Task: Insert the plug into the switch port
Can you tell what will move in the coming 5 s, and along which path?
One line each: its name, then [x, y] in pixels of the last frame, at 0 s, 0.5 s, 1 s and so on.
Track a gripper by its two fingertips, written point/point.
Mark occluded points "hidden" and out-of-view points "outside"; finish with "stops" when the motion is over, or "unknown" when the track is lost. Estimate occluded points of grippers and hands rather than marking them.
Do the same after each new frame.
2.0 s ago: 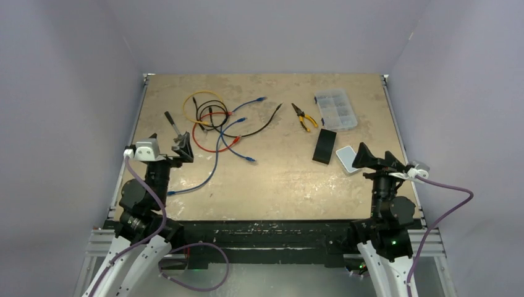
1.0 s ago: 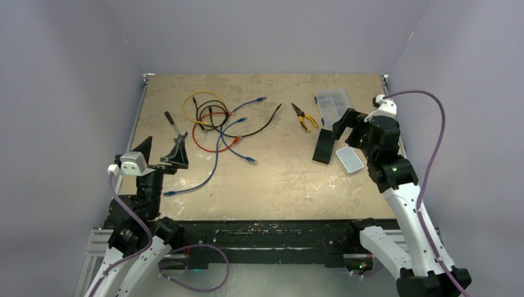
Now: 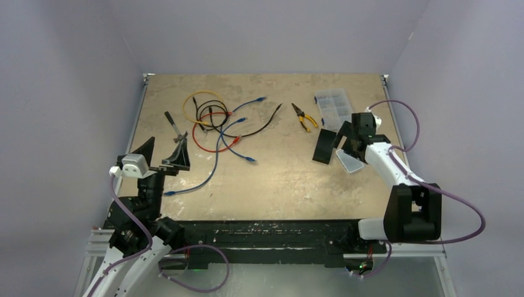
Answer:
robot's right gripper: [337, 146]/[359, 156] [341, 151]/[361, 162] [344, 147]/[365, 157] [339, 154]/[359, 164] [343, 146]/[364, 156] [341, 144]/[361, 155] [336, 151]/[356, 161] [340, 155]/[361, 165] [333, 156]/[354, 164] [325, 159]/[347, 165] [338, 155]/[359, 165]

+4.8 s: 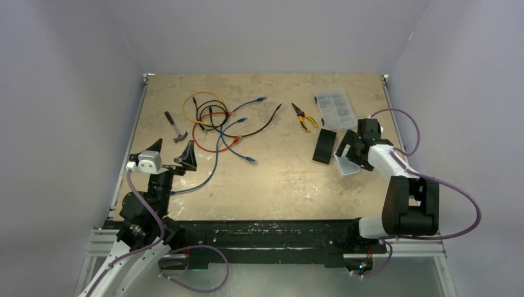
small white network switch: [346, 162] [340, 163] [333, 164] [321, 169] [304, 175] [292, 171] [292, 163] [295, 158] stops
robot's left gripper: [163, 137]/[192, 140] [163, 137]/[192, 139] [163, 137]/[192, 139] [164, 136]/[193, 139] [165, 136]/[194, 139] [179, 132]/[207, 138] [187, 134]/[214, 142] [189, 134]/[216, 143] [192, 131]/[218, 141] [189, 130]/[216, 139] [186, 130]/[213, 138]
robot's right gripper: [340, 156]/[361, 165] [332, 157]/[352, 167] [318, 162]/[338, 169] [312, 168]/[329, 172] [291, 185]/[309, 186] [283, 179]/[300, 174] [284, 169]/[300, 162] [287, 165]/[304, 158] [282, 141]/[304, 138] [256, 133]/[272, 135] [241, 123]/[252, 128]

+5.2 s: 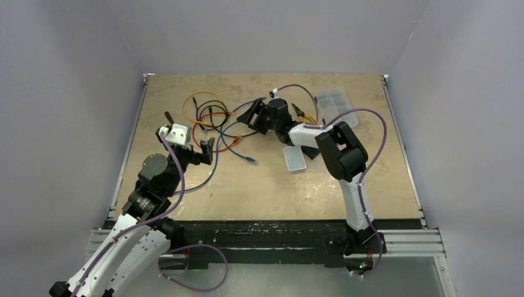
blue ethernet cable: [214, 167] [214, 167] [214, 167] [214, 167] [215, 167] [220, 170] [227, 159] [239, 160] [250, 162] [255, 161] [255, 163]
robot's left gripper: [186, 130]/[214, 138] [186, 130]/[214, 138] [188, 130]/[215, 139] [188, 130]/[215, 139] [188, 130]/[215, 139] [190, 130]/[216, 140] [196, 130]/[221, 143] [225, 121]/[244, 139] [248, 114]/[260, 134] [256, 122]/[260, 139] [260, 130]/[261, 140]
robot's right gripper: [238, 119]/[249, 125] [242, 120]/[248, 125] [243, 120]/[244, 121] [240, 115]/[247, 122] [240, 116]/[245, 121] [241, 115]/[241, 116] [234, 96]/[234, 96] [245, 109]/[245, 107] [257, 118]/[257, 116] [260, 127]/[260, 125] [261, 129]/[261, 127]

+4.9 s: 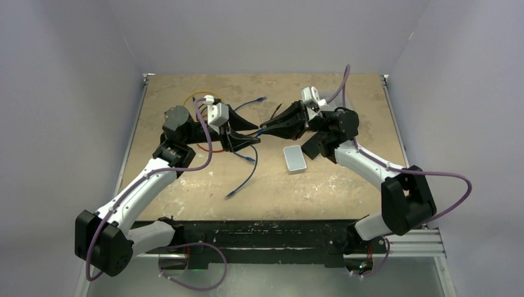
blue ethernet cable: [255, 162] [254, 170] [253, 177] [252, 178] [247, 175] [235, 170] [230, 171] [230, 174] [231, 175] [234, 177] [237, 178]
robot's left gripper: [259, 129]/[260, 139] [262, 137]/[262, 142] [264, 142]/[264, 146] [271, 151]/[270, 156] [267, 147]/[267, 148] [261, 154]/[261, 155] [257, 160]/[258, 161] [256, 169]/[256, 170] [260, 178]/[260, 179] [257, 175]/[257, 176] [254, 169]/[255, 177]
robot's right gripper: [261, 129]/[261, 126] [259, 136]/[258, 135] [260, 140]/[259, 138] [262, 137]/[261, 135] [263, 132]/[261, 122] [269, 122]/[277, 113] [271, 148]/[279, 134] [271, 163]/[274, 146] [266, 170]/[266, 160] [265, 167]/[265, 166] [265, 168]/[265, 167]

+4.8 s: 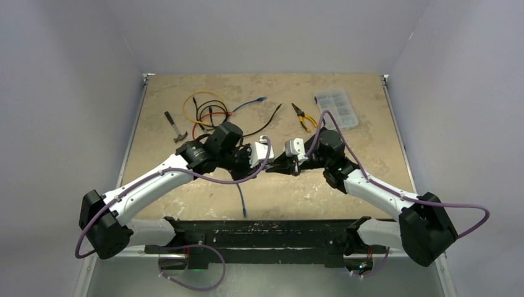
robot's left gripper: [256, 172]/[256, 177] [252, 167]/[254, 178] [258, 164]/[260, 176] [262, 169]/[263, 175] [263, 171]/[264, 174] [262, 167]/[262, 169] [265, 169]/[266, 171] [265, 171]/[266, 173] [261, 175]/[262, 176] [259, 174]/[260, 176] [263, 170]/[264, 171]
robot's right gripper: [265, 168]/[265, 167] [266, 168]/[265, 167] [266, 170]/[266, 168] [266, 170]/[266, 169] [266, 170]/[266, 168] [272, 166]/[277, 148] [283, 150]/[301, 141] [289, 149]/[307, 147] [286, 153]/[303, 152] [284, 151]/[295, 149] [281, 156]/[291, 153]

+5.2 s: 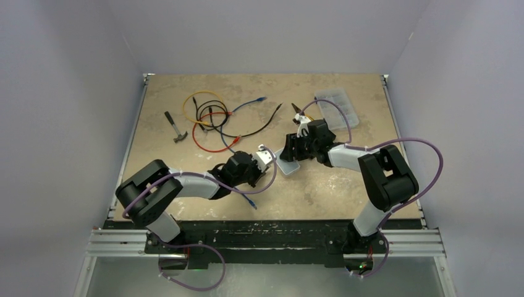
blue ethernet cable: [234, 178] [235, 178] [237, 177] [236, 177] [236, 177] [235, 177] [235, 176] [235, 176] [235, 176] [227, 181] [208, 194]
robot's left gripper: [264, 171]/[265, 172] [267, 169]/[268, 171] [267, 168]/[268, 169] [265, 169]/[267, 170] [264, 170]/[266, 171] [264, 168]/[266, 170] [265, 167]/[266, 169] [266, 165]/[267, 166] [267, 165]/[268, 166] [264, 167]/[265, 169] [254, 173]/[255, 175]

